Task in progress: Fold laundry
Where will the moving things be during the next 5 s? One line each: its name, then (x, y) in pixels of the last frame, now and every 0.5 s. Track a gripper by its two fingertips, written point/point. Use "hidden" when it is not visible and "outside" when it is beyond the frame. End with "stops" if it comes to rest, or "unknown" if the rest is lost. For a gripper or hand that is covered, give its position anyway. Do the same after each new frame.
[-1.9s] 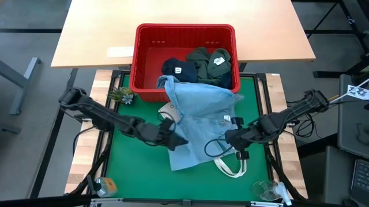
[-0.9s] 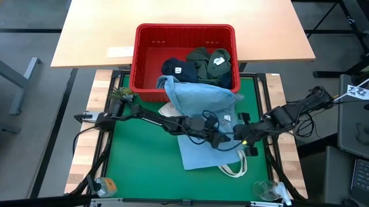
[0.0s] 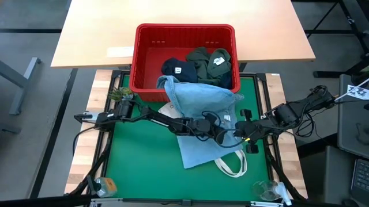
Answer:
robot's left gripper: (227, 130)/(227, 130) (228, 128)/(230, 131) (235, 136)/(235, 140) (215, 129)/(216, 133) (196, 137)/(197, 143) (196, 145)/(197, 150) stops
robot's right gripper: (234, 136)/(234, 135) (234, 136)/(234, 135) (233, 138)/(233, 137) (238, 132)/(238, 131) (237, 126)/(238, 125) (233, 126)/(234, 126) (232, 128)/(235, 125) (230, 122)/(235, 119) (225, 125)/(229, 121) (225, 130)/(228, 126) (226, 132)/(227, 131)

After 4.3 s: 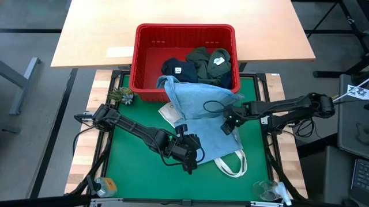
robot's left gripper: (196, 143)/(197, 148) (196, 143)/(197, 148) (196, 144)/(197, 149) (196, 144)/(197, 149) (196, 143)/(197, 148) (198, 135)/(199, 140) (190, 127)/(192, 131) (185, 125)/(187, 129) (185, 126)/(187, 130) (193, 130)/(194, 135) (197, 153)/(198, 158)
robot's right gripper: (225, 128)/(229, 124) (226, 129)/(227, 129) (230, 129)/(230, 129) (237, 126)/(237, 126) (237, 126)/(238, 125) (236, 128)/(239, 125) (226, 126)/(228, 123) (229, 123)/(231, 120) (230, 125)/(232, 122) (226, 124)/(228, 121) (228, 145)/(229, 141)

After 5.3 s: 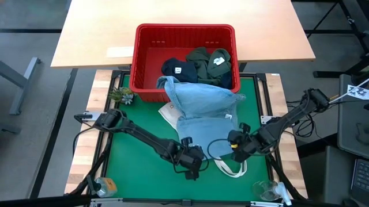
robot's left gripper: (198, 156)/(199, 160) (197, 150)/(198, 155) (199, 156)/(200, 161) (197, 161)/(198, 167) (196, 159)/(196, 167) (195, 158)/(195, 166) (195, 158)/(195, 166) (190, 156)/(190, 164) (189, 156)/(189, 163) (190, 159)/(190, 160) (192, 155)/(192, 156)
robot's right gripper: (229, 144)/(231, 140) (231, 145)/(232, 141) (231, 149)/(233, 145) (228, 155)/(229, 151) (228, 158)/(229, 148) (228, 159)/(226, 148) (226, 153)/(224, 143) (226, 154)/(224, 143) (226, 154)/(224, 143) (226, 150)/(225, 147) (227, 146)/(227, 144)

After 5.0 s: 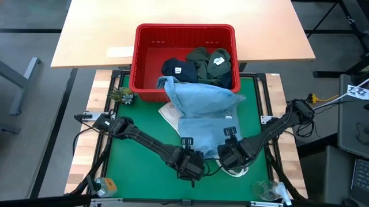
light blue jeans: (207, 118) (209, 123) (210, 131) (211, 136) (212, 137) (212, 136) (212, 134) stops
robot's left gripper: (193, 155)/(193, 156) (196, 165)/(196, 165) (197, 182)/(196, 183) (194, 191)/(194, 192) (194, 192)/(193, 195) (193, 192)/(192, 199) (193, 190)/(192, 197) (185, 146)/(185, 153) (172, 95)/(174, 100) (169, 84)/(170, 89) (167, 81)/(167, 86)
robot's right gripper: (227, 145)/(227, 144) (237, 151)/(237, 150) (241, 170)/(241, 169) (241, 179)/(241, 178) (241, 179)/(241, 178) (244, 183)/(243, 178) (244, 184)/(241, 174) (240, 171)/(237, 163) (228, 162)/(226, 154) (227, 148)/(227, 140) (225, 145)/(225, 138)

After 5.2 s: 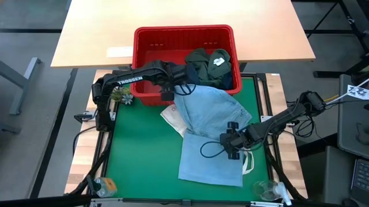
light blue jeans: (212, 133) (212, 133) (214, 132) (218, 133) (219, 136) (216, 140) stops
robot's left gripper: (170, 80)/(170, 85) (175, 82)/(175, 83) (180, 81)/(180, 81) (173, 94)/(173, 94) (173, 118)/(173, 119) (169, 139)/(169, 141) (175, 143)/(175, 148) (174, 111)/(175, 116) (167, 88)/(170, 92) (164, 86)/(169, 91) (163, 89)/(169, 93)
robot's right gripper: (225, 145)/(225, 138) (226, 145)/(226, 138) (232, 145)/(233, 138) (240, 149)/(240, 142) stops

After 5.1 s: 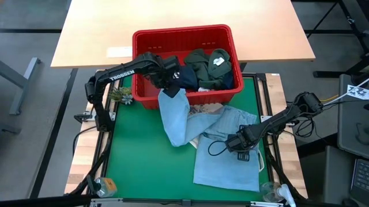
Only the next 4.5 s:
robot's left gripper: (164, 89)/(169, 92) (168, 93)/(173, 96) (174, 94)/(174, 94) (177, 96)/(177, 96) (175, 92)/(178, 95) (178, 95)/(181, 99) (179, 95)/(181, 98) (181, 101)/(181, 101) (182, 118)/(182, 118) (186, 129)/(186, 129)
robot's right gripper: (242, 150)/(242, 143) (242, 150)/(242, 144) (241, 150)/(242, 143) (234, 146)/(235, 138) (233, 146)/(233, 139) (233, 147)/(233, 139) (233, 147)/(233, 139) (227, 144)/(227, 136) (215, 127)/(216, 118) (203, 120)/(203, 111)

